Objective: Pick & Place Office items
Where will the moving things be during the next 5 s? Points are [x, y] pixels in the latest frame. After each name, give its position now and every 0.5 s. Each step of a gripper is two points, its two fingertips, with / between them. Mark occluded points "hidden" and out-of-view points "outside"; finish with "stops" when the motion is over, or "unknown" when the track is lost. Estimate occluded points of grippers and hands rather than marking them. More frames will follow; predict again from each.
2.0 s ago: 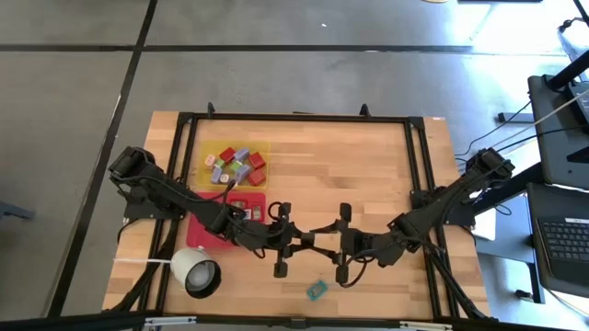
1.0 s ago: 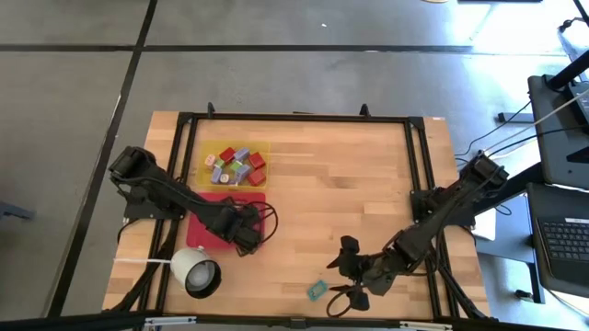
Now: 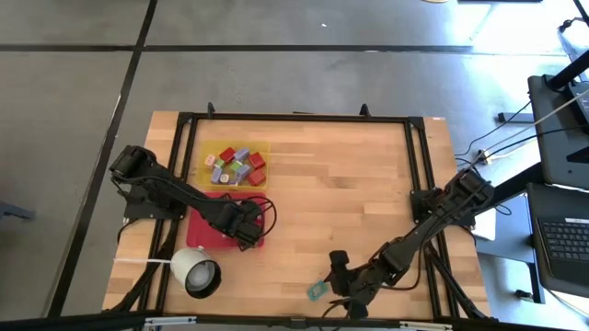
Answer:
teal rectangular eraser: [317, 290] [316, 290] [316, 290] [316, 284] [315, 254] [315, 234] [315, 222] [316, 217] [317, 216] [317, 215] hidden
robot's left gripper: [240, 218]/[244, 226] [238, 219]/[243, 228] [248, 221]/[252, 229] [260, 219]/[264, 228] [284, 220]/[288, 228] [301, 223]/[306, 235] [309, 218]/[316, 230] [311, 216]/[317, 225] [313, 218]/[315, 222] [307, 206]/[309, 211] [251, 165]/[255, 168]
robot's right gripper: [330, 302]/[324, 283] [324, 292]/[317, 274] [324, 293]/[318, 278] [322, 288]/[319, 279] [321, 257]/[322, 247] [322, 237]/[324, 227] [319, 225]/[322, 215] [322, 216]/[326, 207] [322, 217]/[326, 207] [320, 224]/[327, 206] [334, 249]/[334, 229]

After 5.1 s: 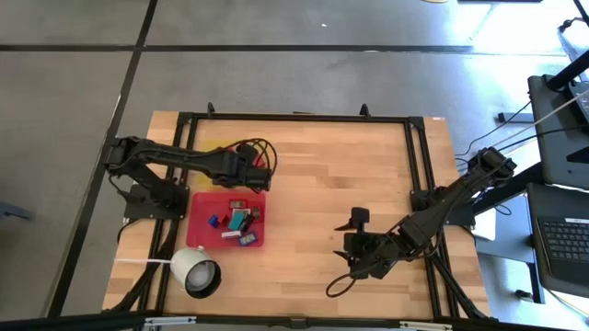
robot's left gripper: [245, 164]/[249, 166] [246, 180]/[249, 183] [242, 209]/[246, 212] [227, 221]/[230, 224] [226, 220]/[231, 223] [229, 219]/[234, 224] [235, 226]/[239, 232] [252, 207]/[255, 214] [247, 199]/[248, 206] [249, 192]/[251, 199] [251, 184]/[253, 192]
robot's right gripper: [335, 250]/[335, 230] [335, 250]/[336, 230] [337, 249]/[337, 229] [337, 248]/[337, 230] [335, 245]/[337, 226] [334, 240]/[337, 222] [338, 245]/[337, 227] [347, 261]/[343, 242] [357, 257]/[351, 239] [368, 246]/[361, 230] [368, 238]/[360, 222]

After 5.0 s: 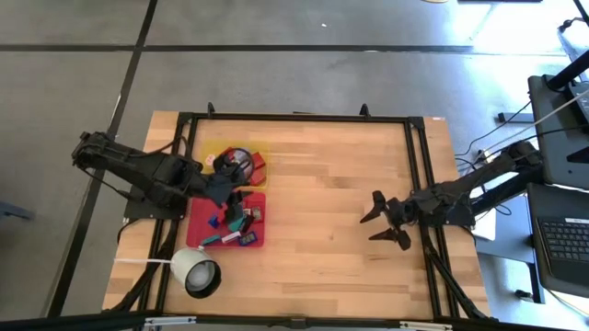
robot's left gripper: [251, 185]/[253, 192] [252, 174]/[254, 181] [252, 167]/[255, 174] [271, 170]/[273, 177] [249, 161]/[250, 167] [231, 157]/[233, 163] [234, 159]/[235, 165] stops
robot's right gripper: [369, 239]/[361, 224] [364, 219]/[358, 204] [360, 196]/[357, 180] stops

